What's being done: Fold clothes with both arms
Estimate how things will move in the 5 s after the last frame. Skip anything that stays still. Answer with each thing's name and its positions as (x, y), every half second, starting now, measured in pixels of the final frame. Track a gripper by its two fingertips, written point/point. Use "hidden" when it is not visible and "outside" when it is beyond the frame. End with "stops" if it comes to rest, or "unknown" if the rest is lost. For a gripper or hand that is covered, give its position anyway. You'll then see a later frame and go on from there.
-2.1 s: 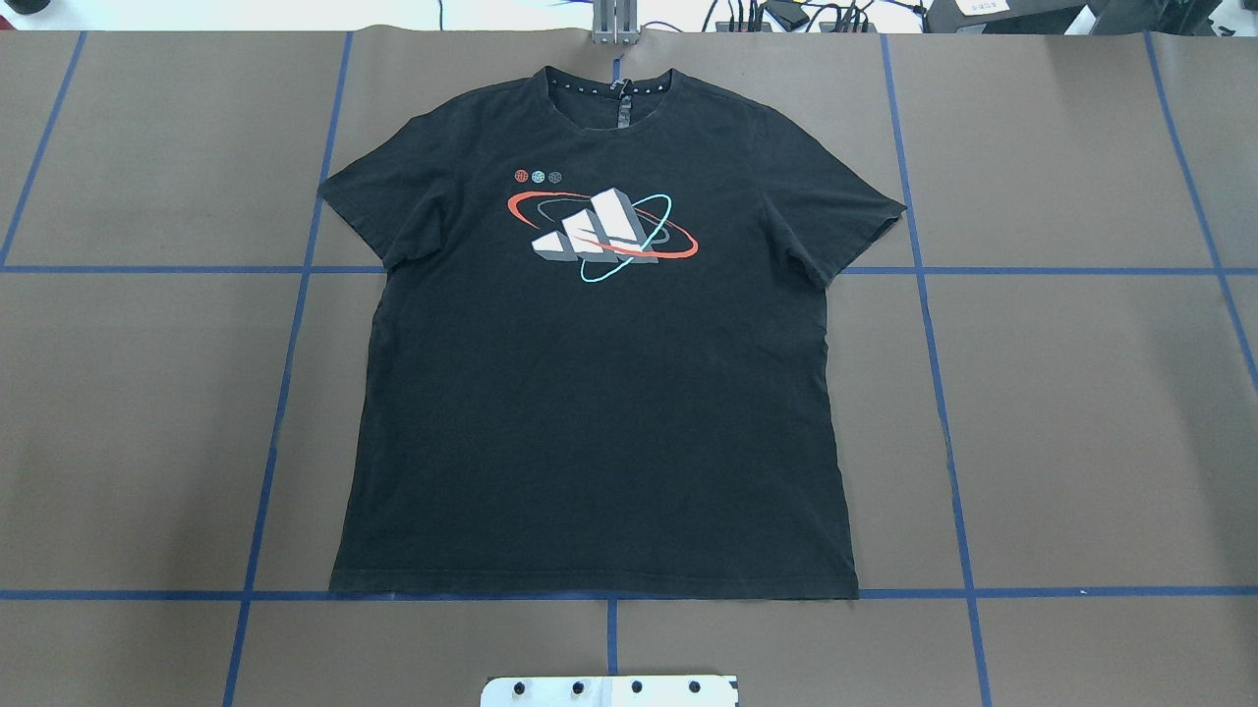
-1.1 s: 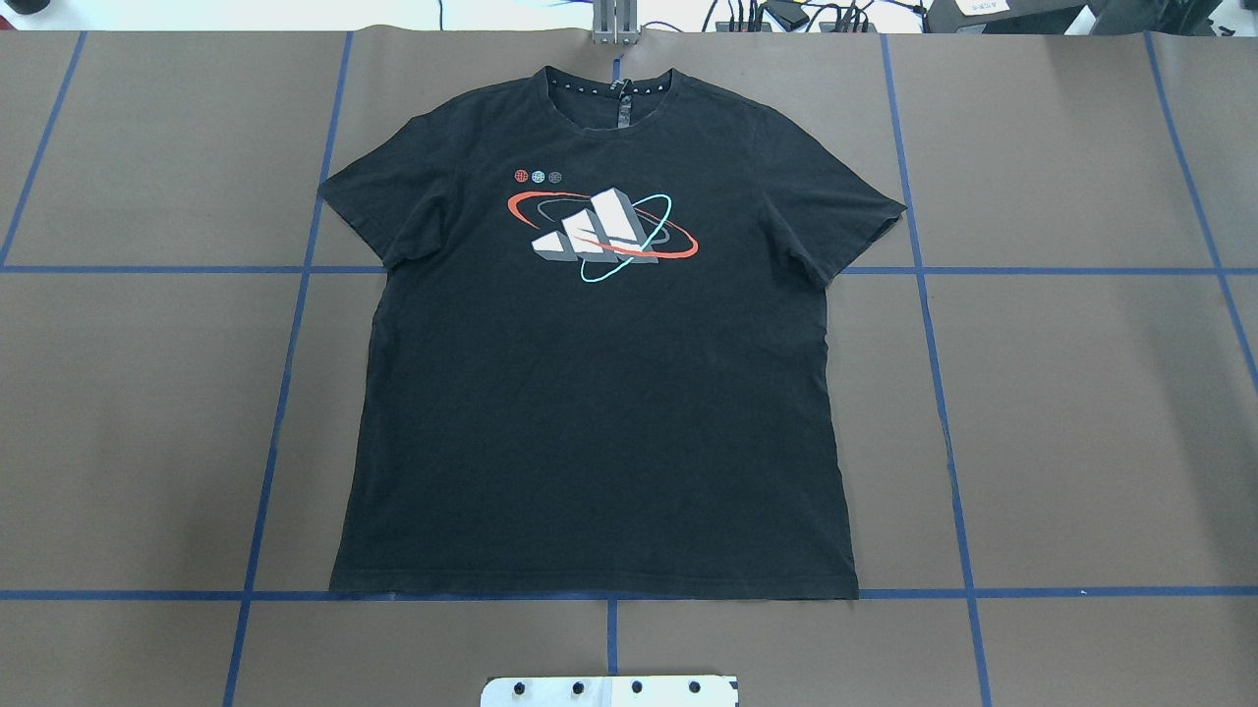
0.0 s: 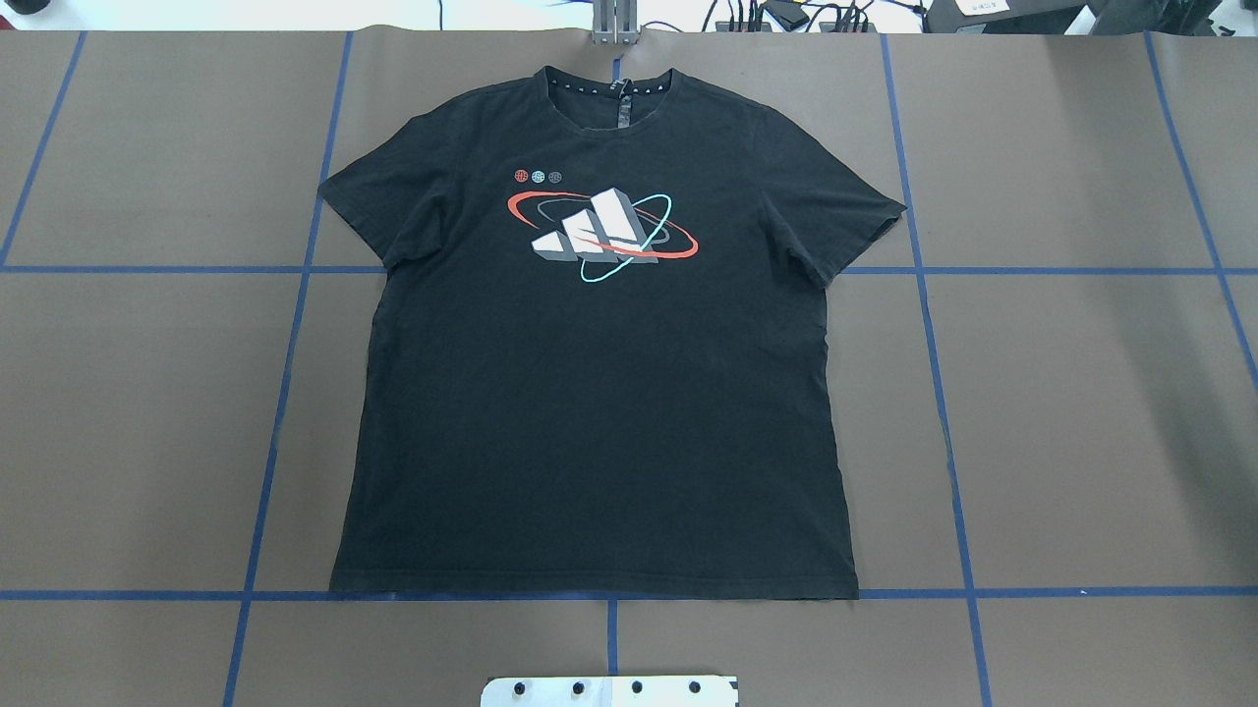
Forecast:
robot's left gripper: outside (55, 55)/(118, 90) (205, 106)/(272, 112) (277, 147)/(339, 146) (292, 163)/(352, 164) (304, 162)/(349, 167) (311, 173)/(354, 178) (315, 179)/(350, 183) (324, 180)/(343, 183) stops
robot's right gripper: outside (1227, 197)/outside (1117, 192)/(1184, 185) (1057, 190)/(1125, 183) stops

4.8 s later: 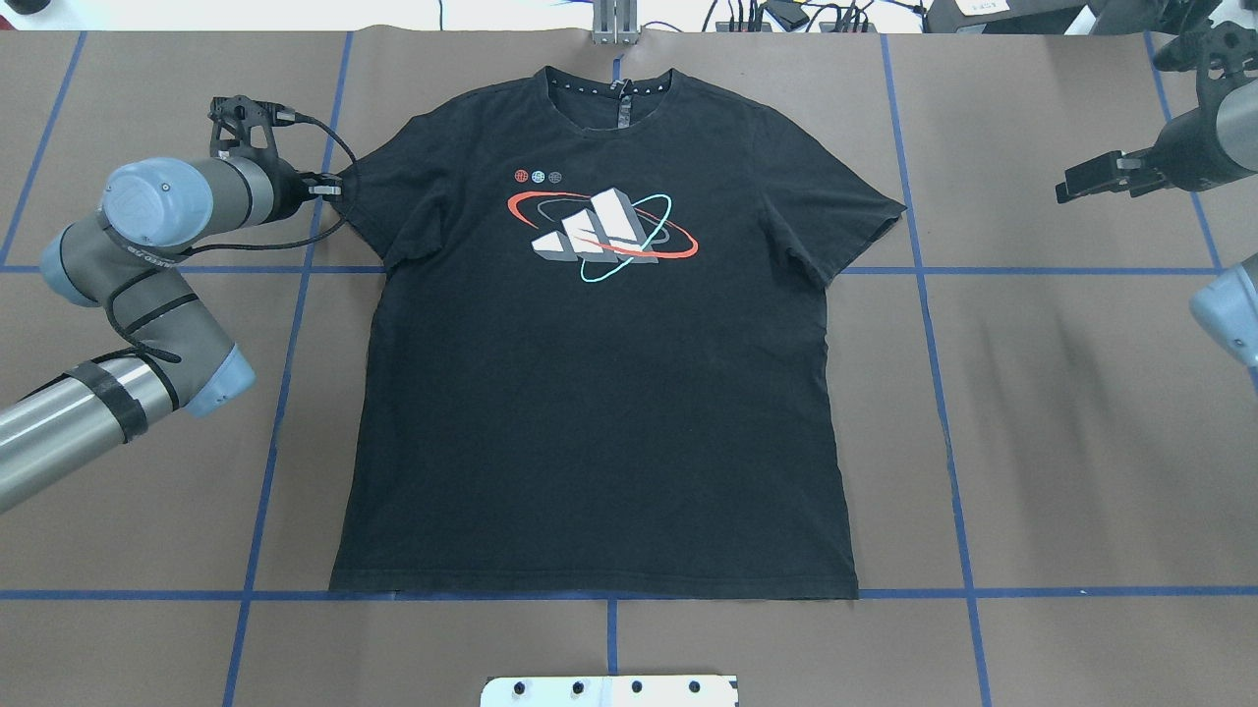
robot's left gripper: (331, 181)/(335, 182) (337, 167)/(337, 167) (372, 125)/(373, 125) (452, 136)/(453, 135) (525, 185)/(526, 185) (534, 195)/(544, 192) (506, 184)/(562, 177) (495, 181)/(559, 174) stops
robot's right gripper: (1058, 195)/(1126, 189) (1056, 193)/(1124, 187) (1056, 193)/(1123, 186) (1056, 192)/(1124, 187) (1056, 192)/(1124, 186) (1057, 193)/(1124, 187) (1027, 186)/(1094, 182) (904, 174)/(969, 175) (868, 190)/(927, 196) (870, 202)/(921, 207) (872, 209)/(909, 212)

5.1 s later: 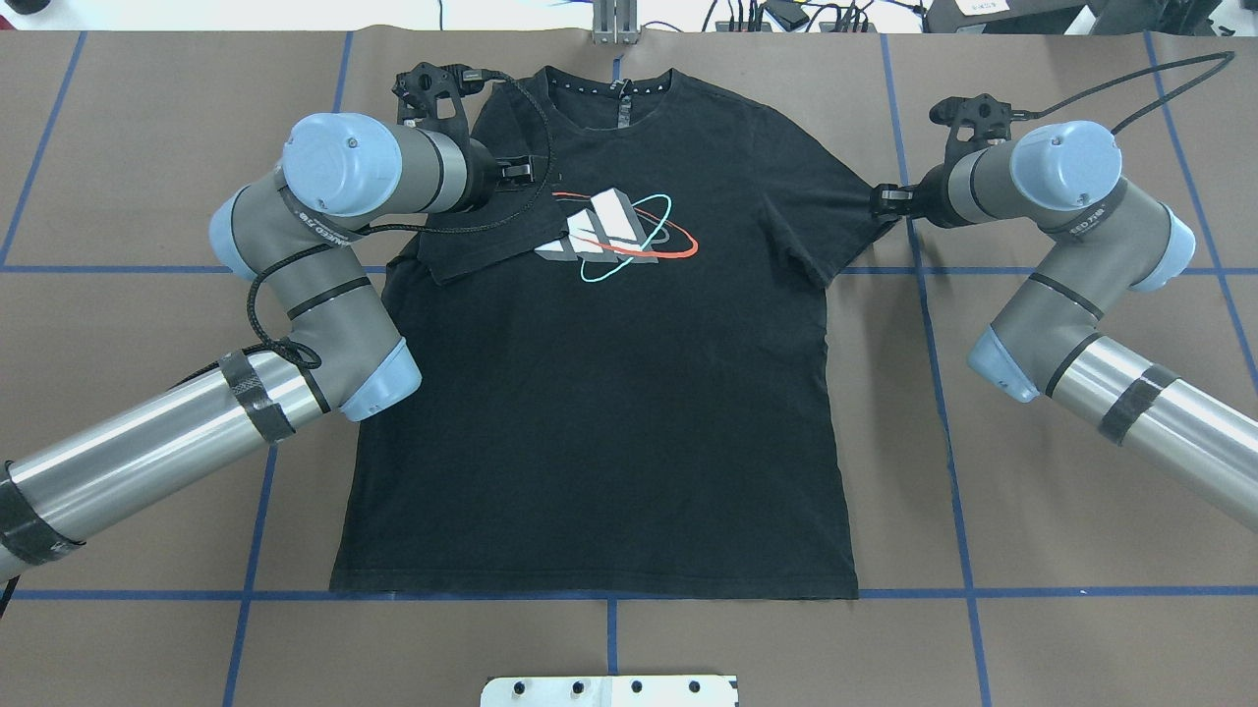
robot's left gripper: (488, 183)/(552, 177) (487, 184)/(552, 177) (474, 176)/(539, 175) (395, 159)/(460, 168) (380, 160)/(445, 170) (380, 160)/(445, 171) (380, 159)/(446, 170) (349, 197)/(414, 204) (326, 329)/(391, 329) (327, 474)/(393, 471) (311, 556)/(379, 553)
robot's right gripper: (874, 209)/(905, 212) (887, 207)/(888, 208) (869, 176)/(870, 176) (776, 137)/(777, 138) (684, 143)/(684, 143) (670, 158)/(672, 159) (639, 152)/(695, 164) (712, 203)/(785, 216) (797, 329)/(874, 340) (822, 442)/(902, 456) (828, 481)/(910, 496)

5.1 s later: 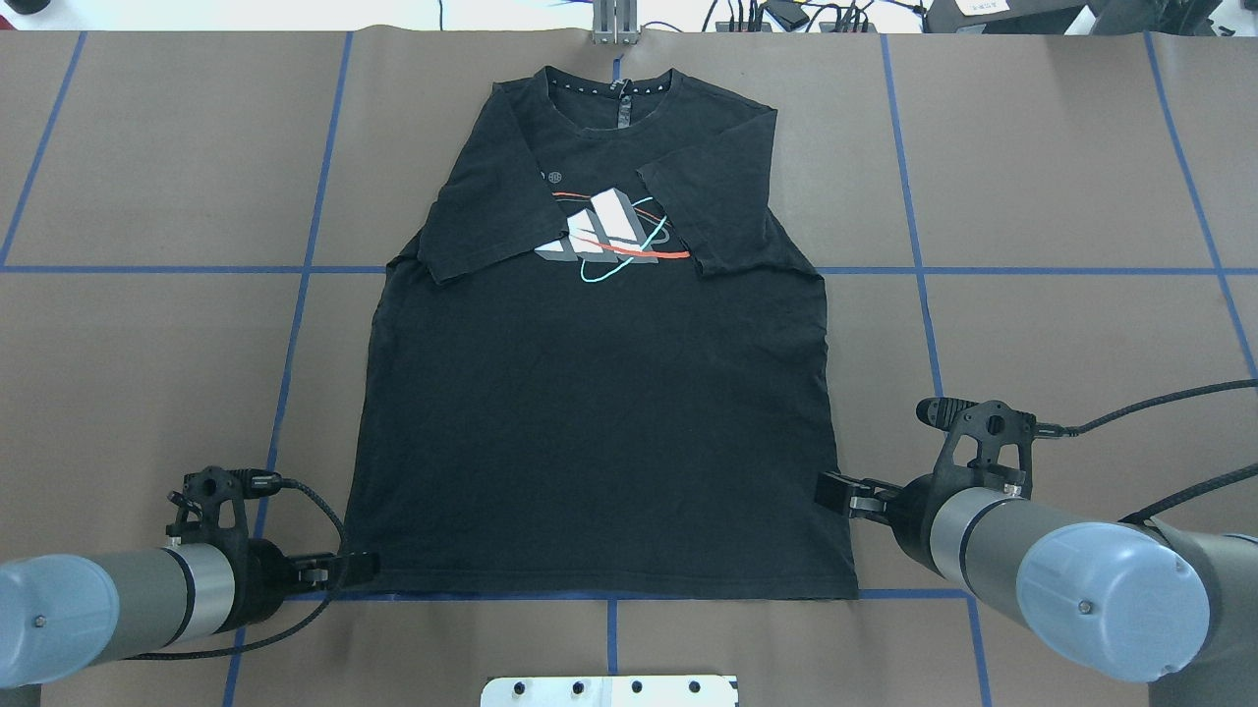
robot's left gripper: (310, 564)/(379, 562) (324, 586)/(379, 586) (326, 589)/(373, 588) (345, 589)/(361, 588) (354, 588)/(355, 588) (360, 587)/(361, 587) (367, 586)/(368, 586) stops
robot's right gripper: (829, 482)/(911, 497) (829, 483)/(911, 497) (829, 483)/(911, 497) (829, 484)/(911, 498) (833, 490)/(915, 504) (824, 519)/(906, 531) (820, 545)/(899, 554) (824, 567)/(889, 575) (829, 581)/(872, 586) (830, 584)/(867, 588) (844, 583)/(853, 584)

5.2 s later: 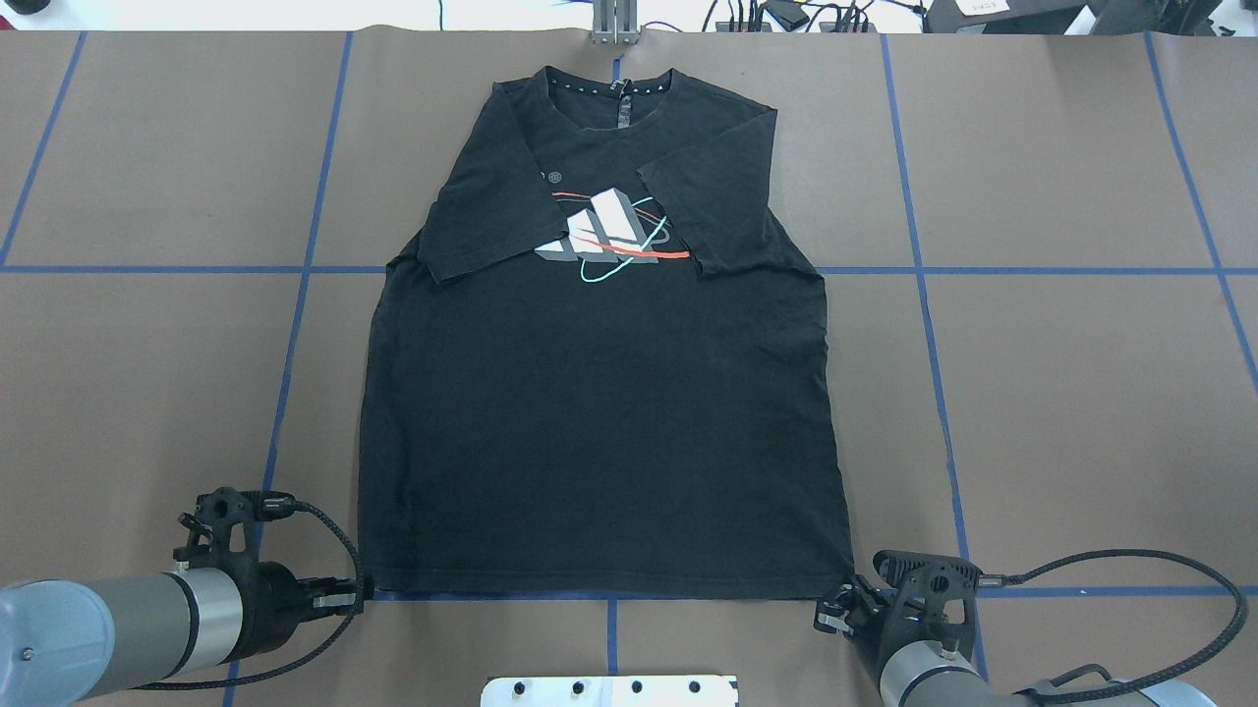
black printed T-shirt: (601, 350) (603, 350) (597, 394) (590, 443) (588, 462) (591, 422) (587, 379) (586, 358) (586, 344) (586, 331) (586, 321)
robot's left gripper: (372, 587)/(373, 587) (374, 588)/(375, 588) (376, 601)/(377, 601) (320, 684)/(321, 684) (305, 700)/(306, 700) (349, 512)/(350, 512) (325, 373)/(326, 373) (374, 275)/(375, 275) (386, 242)/(387, 242) (377, 215)/(378, 215) (371, 195)/(372, 195)
robot's right gripper: (846, 581)/(853, 582) (847, 570)/(848, 570) (846, 565)/(847, 565) (865, 659)/(867, 659) (867, 690)/(869, 690) (851, 552)/(852, 553) (835, 413)/(836, 414) (836, 326)/(837, 327) (816, 266)/(817, 267) (800, 212)/(801, 213) (797, 163)/(798, 163)

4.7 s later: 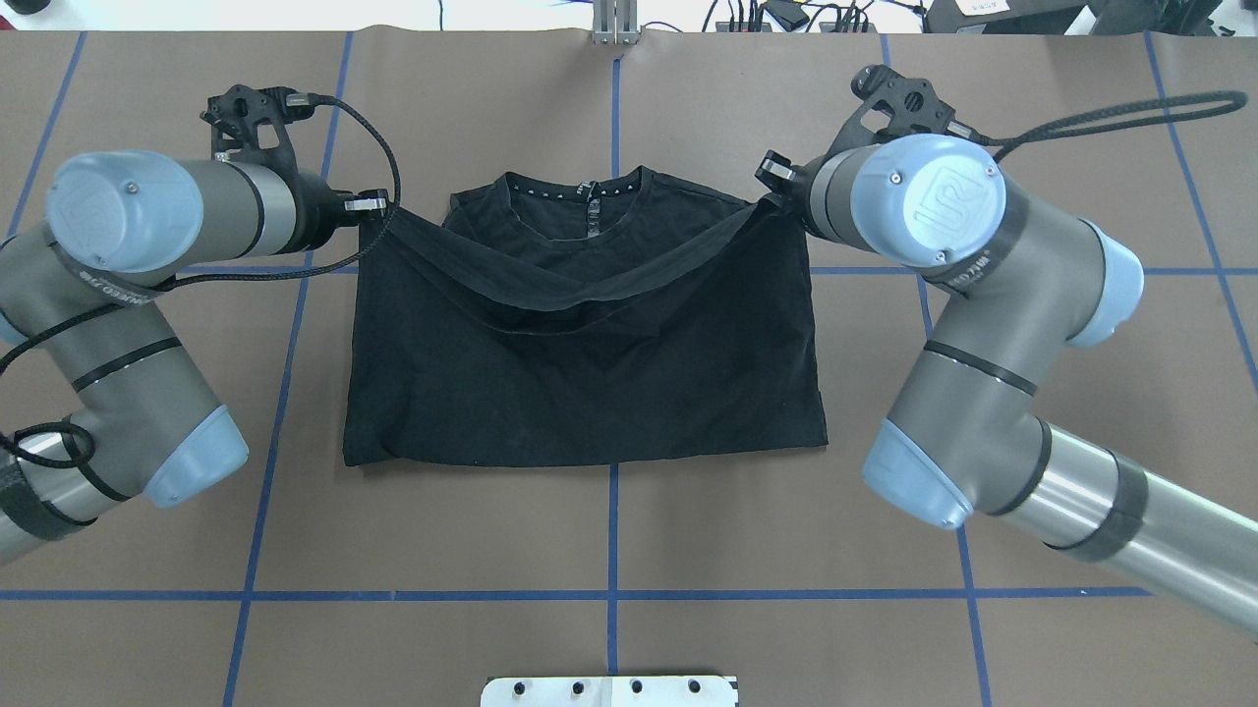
black printed T-shirt: (586, 326) (586, 319) (586, 312) (584, 308) (582, 305) stops
robot's left gripper: (377, 209)/(378, 208) (374, 192)/(376, 192) (384, 196)/(385, 196) (380, 201)/(381, 201) (369, 186)/(370, 186) (364, 171)/(365, 171) (368, 171)/(369, 172) (353, 169)/(399, 175) (295, 221)/(360, 233) (309, 326)/(369, 341) (338, 385)/(395, 398)
robot's right gripper: (795, 195)/(796, 196) (796, 151)/(797, 151) (796, 158)/(797, 158) (794, 164)/(795, 164) (801, 163)/(802, 164) (813, 168)/(814, 168) (816, 181)/(820, 182) (775, 166)/(827, 184) (796, 191)/(869, 208) (818, 207)/(892, 222) (819, 206)/(894, 221)

